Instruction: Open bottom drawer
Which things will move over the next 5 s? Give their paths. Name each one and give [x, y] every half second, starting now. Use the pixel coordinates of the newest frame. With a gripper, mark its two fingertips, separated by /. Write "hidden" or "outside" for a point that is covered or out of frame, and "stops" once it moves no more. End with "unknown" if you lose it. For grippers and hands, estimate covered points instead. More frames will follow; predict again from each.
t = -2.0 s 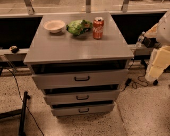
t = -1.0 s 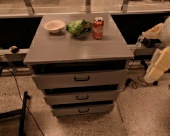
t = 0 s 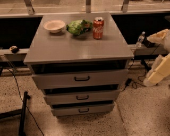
white gripper with yellow fingers: [147, 39]/[146, 84] [135, 63]/[133, 103] [128, 75]/[127, 113] [125, 80]/[123, 118] [121, 86]/[119, 124] [123, 87]/[120, 123] [122, 88]/[118, 124] [115, 95]/[114, 131] [116, 96]/[115, 131] [115, 95]/[114, 128] [114, 96]/[112, 126]

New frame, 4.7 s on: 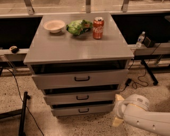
white gripper with yellow fingers: [116, 95]/[114, 126] [113, 97]/[112, 126] [110, 101]/[110, 130] [108, 106]/[110, 134] [112, 108]/[114, 135] [114, 110]/[116, 135] [111, 108]/[114, 133] [108, 106]/[111, 131] [105, 105]/[107, 129] [102, 105]/[105, 129] [96, 106]/[101, 129]

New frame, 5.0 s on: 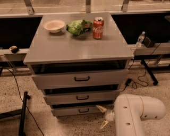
grey drawer with black handle: [83, 109] [83, 109] [83, 109] [83, 109] [83, 109] [83, 110] [83, 113] [83, 114] [83, 115] [84, 117] [84, 118]
white gripper with yellow fingers: [96, 106]/[101, 129] [96, 105]/[100, 127] [96, 104]/[100, 126] [96, 104]/[99, 123] [97, 104]/[98, 120] [96, 106]/[96, 119] [95, 111]/[96, 119] [95, 111]/[97, 124] [96, 114]/[99, 135] [97, 119]/[100, 135] [98, 126]/[101, 135]

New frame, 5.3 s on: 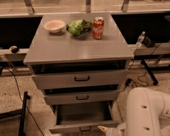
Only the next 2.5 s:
white gripper with yellow fingers: [98, 127]/[101, 135] [98, 123]/[101, 135] [99, 118]/[102, 135] [100, 118]/[102, 135] [99, 120]/[102, 135] [99, 125]/[102, 135]

